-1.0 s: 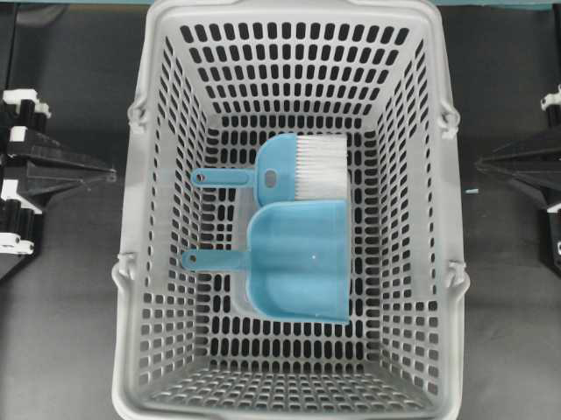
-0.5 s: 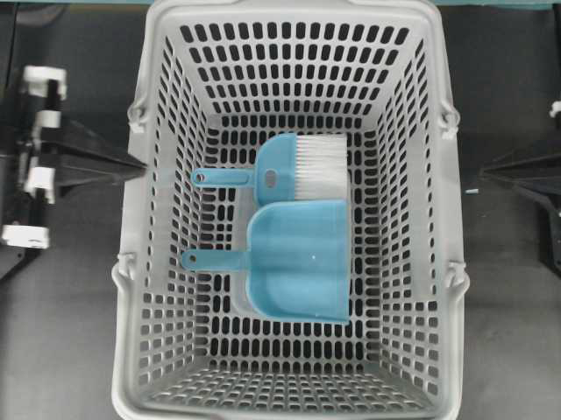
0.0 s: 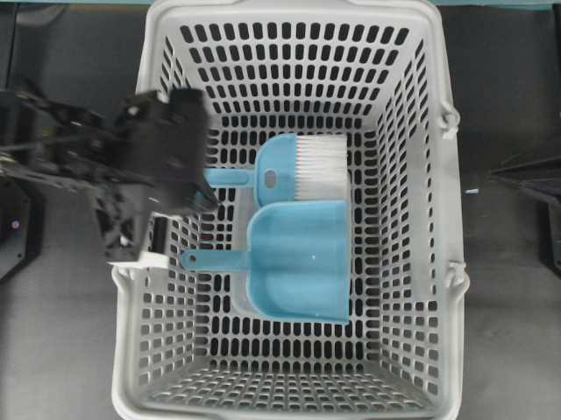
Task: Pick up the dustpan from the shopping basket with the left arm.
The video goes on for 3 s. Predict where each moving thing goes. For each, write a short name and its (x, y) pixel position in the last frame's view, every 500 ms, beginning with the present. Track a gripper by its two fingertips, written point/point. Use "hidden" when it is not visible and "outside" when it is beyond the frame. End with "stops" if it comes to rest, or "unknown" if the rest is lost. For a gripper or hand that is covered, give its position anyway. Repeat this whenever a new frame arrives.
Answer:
blue dustpan: (286, 261) (286, 261) (286, 261) (286, 261) (305, 243) (301, 205) (285, 193)
robot's left gripper: (218, 204)/(217, 210) (225, 215)/(224, 223) (234, 217)/(228, 279) (230, 238)/(227, 274) (256, 231)/(254, 256) (237, 190)/(235, 218) (228, 188)/(225, 216)
robot's right gripper: (508, 182)/(507, 169) (508, 214)/(505, 140) (508, 215)/(505, 139) (506, 216)/(504, 142) stops

